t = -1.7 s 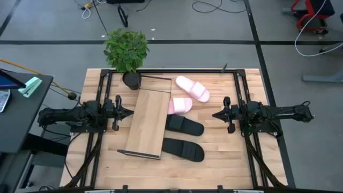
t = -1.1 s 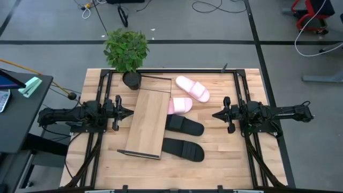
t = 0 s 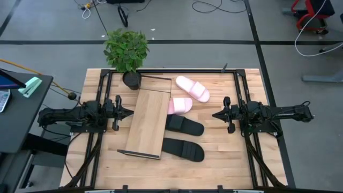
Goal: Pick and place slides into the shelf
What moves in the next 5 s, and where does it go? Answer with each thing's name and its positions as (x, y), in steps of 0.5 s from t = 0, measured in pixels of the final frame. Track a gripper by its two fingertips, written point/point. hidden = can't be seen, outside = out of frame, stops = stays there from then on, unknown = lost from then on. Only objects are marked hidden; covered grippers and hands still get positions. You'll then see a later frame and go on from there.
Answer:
robot's left gripper: (134, 112)/(134, 113) (134, 112)/(134, 113) (134, 112)/(134, 113) (134, 112)/(134, 113) (134, 112)/(134, 113) (134, 112)/(134, 113) (134, 112)/(134, 113) (134, 112)/(134, 113) (134, 112)/(134, 113) (133, 111)/(133, 112) (133, 105)/(133, 106)
robot's right gripper: (212, 116)/(212, 115) (212, 116)/(212, 115) (212, 116)/(212, 115) (212, 116)/(212, 115) (212, 116)/(212, 115) (212, 116)/(212, 115) (212, 116)/(212, 115) (212, 116)/(212, 115) (213, 110)/(213, 109) (213, 102)/(213, 101) (213, 92)/(215, 90)

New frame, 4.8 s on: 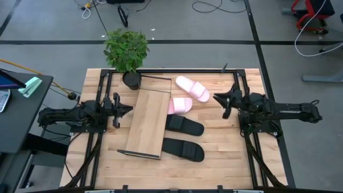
pink slide sandal: (192, 89) (192, 89) (192, 89) (192, 89) (192, 89) (192, 89) (192, 89) (196, 85) (198, 78) (184, 83) (169, 93)
robot's right gripper: (213, 96)/(214, 93) (211, 91)/(214, 90) (208, 97)/(215, 96) (205, 95)/(213, 95) (203, 95)/(211, 96) (201, 96)/(209, 97) (206, 95)/(206, 95) (213, 90)/(214, 90) (219, 83)/(219, 83) (203, 88)/(204, 88) (187, 96)/(187, 96)

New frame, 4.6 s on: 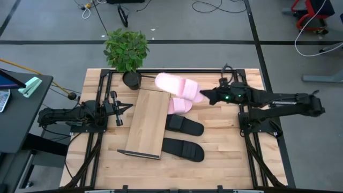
pink slide sandal: (180, 87) (167, 95) (160, 95) (159, 95) (158, 96) (158, 96) (158, 96) (158, 96) (160, 97) stops
robot's right gripper: (199, 91)/(200, 91) (185, 96)/(186, 96) (178, 97)/(178, 96) (171, 98)/(171, 98) (175, 96)/(175, 96) (175, 96)/(175, 96) (174, 96)/(176, 95) (174, 95)/(177, 94) (179, 93)/(184, 92) (175, 91)/(179, 90) (176, 95)/(179, 94)

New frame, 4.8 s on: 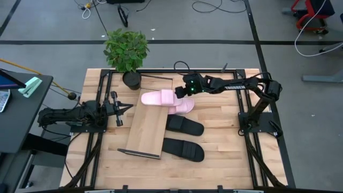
robot's right gripper: (175, 93)/(179, 92) (180, 96)/(183, 95) (179, 95)/(179, 95) (175, 91)/(175, 91) (174, 91)/(174, 91) (174, 92)/(174, 92) (173, 94)/(174, 94) (172, 96)/(176, 95) (183, 96)/(189, 95) (192, 100)/(198, 98) (192, 101)/(197, 101)

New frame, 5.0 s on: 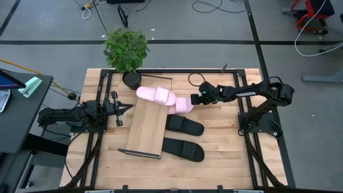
pink slide sandal: (175, 106) (175, 106) (175, 106) (178, 105) (182, 104) (192, 102) (200, 103) (200, 89) (188, 86) (165, 102) (157, 106)
robot's right gripper: (192, 101)/(197, 101) (192, 102)/(196, 102) (190, 101)/(194, 102) (191, 102)/(192, 102) (195, 100)/(195, 100) (210, 98)/(211, 98) (219, 100)/(220, 100) (220, 89)/(220, 89) (210, 88)/(210, 88) (186, 103)/(186, 103) (177, 106)/(177, 106)

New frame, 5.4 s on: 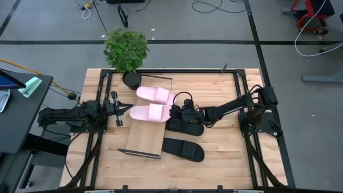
robot's right gripper: (170, 111)/(170, 111) (173, 112)/(173, 113) (173, 110)/(174, 110) (173, 109)/(175, 109) (171, 109)/(175, 109) (171, 106)/(176, 107) (180, 101)/(185, 101) (196, 116)/(202, 116) (200, 128)/(205, 129) (200, 128)/(207, 130) (199, 128)/(204, 131)

